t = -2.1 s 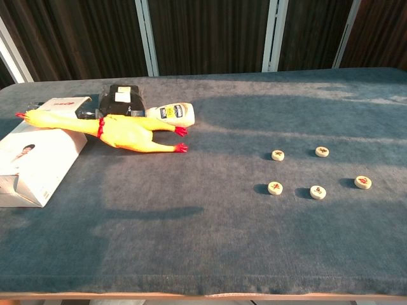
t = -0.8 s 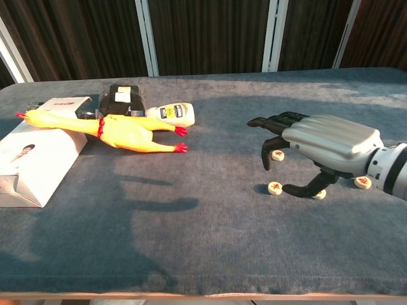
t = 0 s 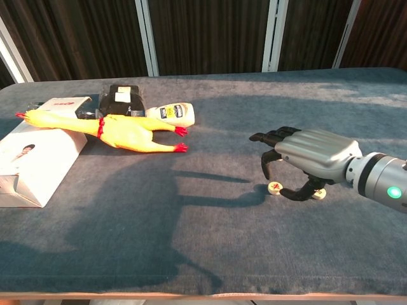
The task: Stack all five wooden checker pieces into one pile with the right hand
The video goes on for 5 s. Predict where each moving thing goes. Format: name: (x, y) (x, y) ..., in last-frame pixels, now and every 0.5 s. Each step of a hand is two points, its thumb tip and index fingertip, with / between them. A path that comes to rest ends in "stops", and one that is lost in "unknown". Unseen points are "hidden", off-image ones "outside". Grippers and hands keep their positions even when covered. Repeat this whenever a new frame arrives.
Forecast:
wooden checker with red character: (275, 188) (275, 188) (278, 183) (321, 182) (322, 187) (320, 188) stops
right robot hand: (281, 191)/(268, 179) (279, 194)/(269, 184) (281, 191)/(272, 179) (325, 190)/(313, 177) (326, 194)/(315, 182) (324, 195)/(312, 182) (332, 192)/(313, 176) (359, 184)/(339, 169) (370, 187)/(352, 175) (370, 191)/(354, 177) (364, 185)/(353, 172)

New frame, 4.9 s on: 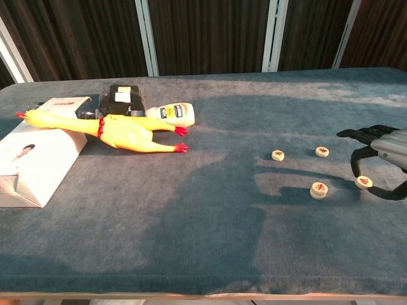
wooden checker with red character: (364, 182) (343, 173) (328, 180) (321, 184) stops
wooden checker with black character: (322, 152) (322, 152) hidden (322, 152) (322, 152) (322, 152) (322, 152) (322, 152) (322, 150) (317, 157) (321, 175)
right robot hand: (368, 189)/(357, 177) (348, 180)/(337, 167) (333, 186)/(323, 174) (328, 190)/(315, 177) (336, 180)/(318, 163) (347, 157)/(330, 138) (329, 153)/(318, 141) (323, 157)/(315, 146) (323, 157)/(316, 146) (320, 164)/(310, 153) (326, 183)/(313, 171)

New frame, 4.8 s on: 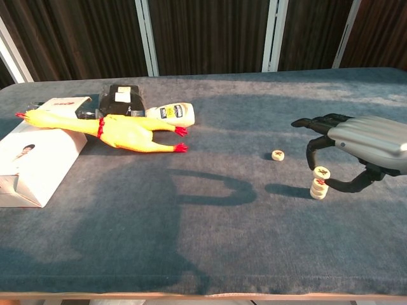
wooden checker with black character: (278, 155) (278, 155) (278, 155) (278, 155) (278, 155) (278, 155) (278, 155) (278, 154) (279, 152) (308, 157) (332, 169)
right robot hand: (326, 181)/(313, 169) (326, 186)/(314, 173) (328, 185)/(311, 170) (329, 175)/(309, 158) (314, 141)/(300, 125) (285, 151)/(275, 138) (280, 159)/(272, 147) (280, 160)/(273, 149) (282, 159)/(275, 147) (313, 164)/(302, 152) (337, 176)/(326, 164)

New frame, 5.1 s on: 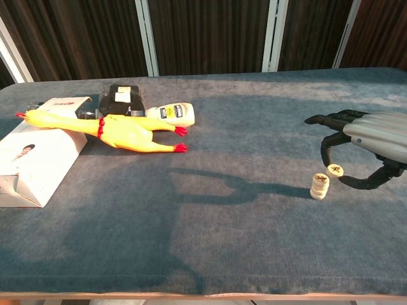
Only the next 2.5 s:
wooden checker with black character: (335, 171) (326, 174) (324, 175) stops
right robot hand: (340, 178)/(328, 166) (331, 181)/(319, 169) (329, 182)/(318, 170) (331, 180)/(316, 166) outside outside

